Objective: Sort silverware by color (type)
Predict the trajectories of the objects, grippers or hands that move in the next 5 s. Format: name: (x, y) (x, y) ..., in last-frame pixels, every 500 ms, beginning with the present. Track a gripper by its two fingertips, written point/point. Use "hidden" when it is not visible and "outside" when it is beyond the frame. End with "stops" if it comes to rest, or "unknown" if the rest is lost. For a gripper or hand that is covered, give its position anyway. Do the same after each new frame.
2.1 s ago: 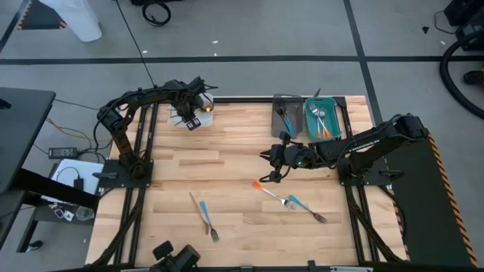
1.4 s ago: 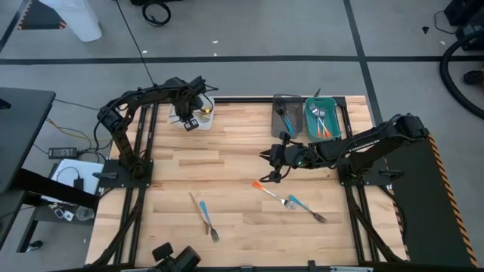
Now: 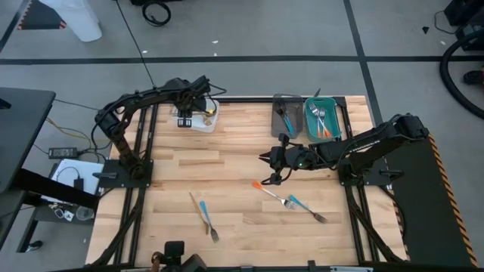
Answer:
blue-handled fork: (209, 221) (209, 221) (209, 221) (209, 221) (209, 221) (209, 221) (209, 221) (209, 221) (209, 220) (211, 216) (214, 209)
robot's left gripper: (186, 108)/(185, 113) (192, 117)/(192, 122) (200, 143)/(200, 148) (210, 164)/(208, 170) (213, 190)/(210, 195) (211, 207)/(207, 211) (211, 211)/(207, 216) (209, 213)/(205, 217) (208, 213)/(205, 216) (209, 210)/(208, 210) (211, 201)/(211, 201)

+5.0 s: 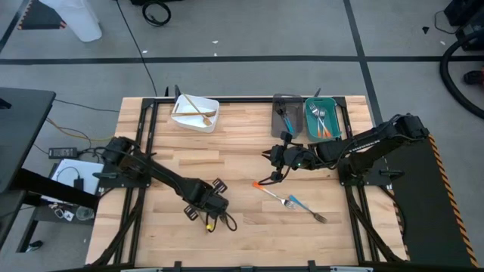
blue-handled fork: (214, 209) (215, 209) (216, 211) (214, 212) (218, 204) (227, 184) (240, 160) (253, 139) (262, 130) (264, 126) (264, 125)
robot's left gripper: (211, 201)/(211, 201) (214, 200)/(212, 202) (219, 207)/(216, 210) (215, 210)/(215, 210) (219, 198)/(219, 198) (225, 179)/(225, 179) (238, 160)/(238, 160) (254, 139)/(254, 139) (265, 128)/(265, 129) stops
robot's right gripper: (262, 155)/(263, 153) (262, 156)/(262, 154) (262, 156)/(262, 154) (262, 156)/(263, 154) (262, 155)/(263, 153) (268, 147)/(269, 145) (273, 144)/(274, 142) (279, 144)/(280, 143) (272, 139)/(274, 136) (262, 135)/(267, 128) (259, 134)/(264, 127)

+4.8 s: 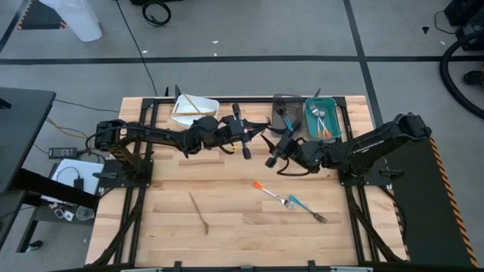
blue-handled fork: (264, 125) (264, 125) (265, 127) (269, 132) (271, 126) (275, 116) hidden hidden hidden hidden hidden
robot's left gripper: (267, 124)/(267, 125) (268, 126)/(268, 126) (267, 126)/(268, 129) (260, 131)/(261, 136) (251, 147)/(251, 152) (242, 159)/(242, 164) stops
robot's right gripper: (260, 134)/(265, 127) (261, 131)/(265, 125) (263, 127)/(264, 127) (266, 128)/(266, 128) (267, 122)/(268, 122) (270, 115)/(271, 115) (279, 114)/(279, 114) (286, 114)/(287, 113) (290, 118)/(290, 118) (294, 120)/(294, 120) (296, 121)/(296, 121)

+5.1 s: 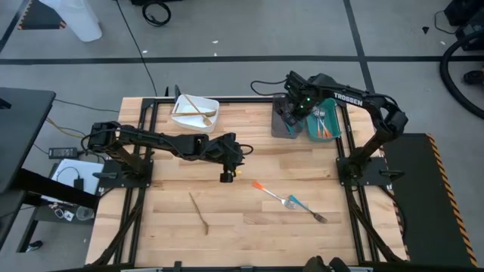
robot's left gripper: (244, 158)/(244, 163) (244, 158)/(244, 163) (243, 159)/(243, 164) (243, 159)/(243, 164) (243, 159)/(243, 164) (243, 159)/(243, 164) (236, 161)/(236, 166) (219, 166)/(219, 171) (211, 175)/(210, 180) (200, 185)/(198, 189) (201, 200)/(198, 204)
robot's right gripper: (294, 120)/(295, 120) (292, 124)/(293, 124) (289, 123)/(290, 122) (291, 121)/(292, 120) (290, 123)/(292, 121) (279, 119)/(280, 117) (271, 131)/(273, 128) (271, 143)/(272, 140) (274, 153)/(275, 150) (278, 156)/(279, 152) (287, 159)/(287, 156)

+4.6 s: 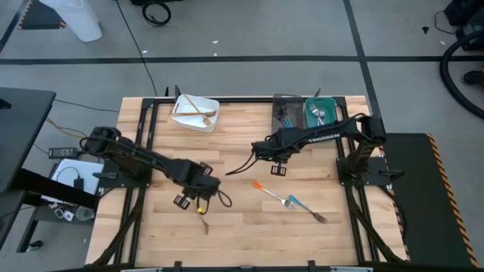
wooden fork: (200, 214) (200, 214) (200, 214) (200, 214) (200, 214) (200, 214) (200, 214) (199, 213) (199, 213) (199, 205) (200, 189)
robot's left gripper: (199, 188)/(197, 192) (202, 203)/(198, 208) (198, 207)/(196, 210) (193, 205)/(191, 208) (202, 214)/(199, 218) (199, 205)/(194, 211) (198, 206)/(194, 211) (198, 205)/(194, 210) (196, 207)/(195, 208) (196, 199)/(195, 199) (195, 183)/(194, 183)
robot's right gripper: (279, 156)/(280, 153) (287, 160)/(288, 157) (287, 164)/(287, 161) (286, 165)/(286, 161) (286, 165)/(286, 162) (284, 166)/(284, 162) stops

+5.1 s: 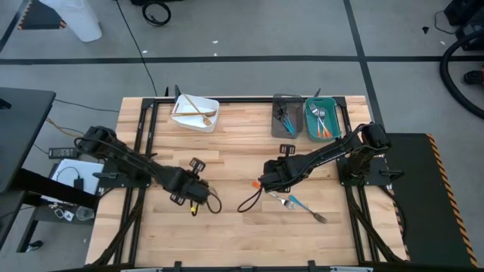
wooden fork: (200, 185) (198, 163) (196, 143) (192, 129) (192, 119) (193, 116) stops
robot's left gripper: (195, 179)/(195, 180) (196, 155)/(196, 155) (192, 138)/(192, 138) (187, 125)/(187, 125) (187, 111)/(187, 112) (183, 103)/(183, 104) (186, 105)/(186, 106) (190, 105)/(189, 108) (194, 105)/(192, 110) (204, 100)/(203, 104) (221, 119)/(220, 123)
robot's right gripper: (281, 167)/(281, 163) (278, 167)/(278, 164) (277, 169)/(277, 166) (274, 170)/(274, 167) (272, 171)/(273, 167) (273, 173)/(273, 170) (268, 174)/(269, 171) (268, 175)/(269, 172) (269, 177)/(269, 174) (271, 176)/(271, 173) (277, 174)/(277, 171)

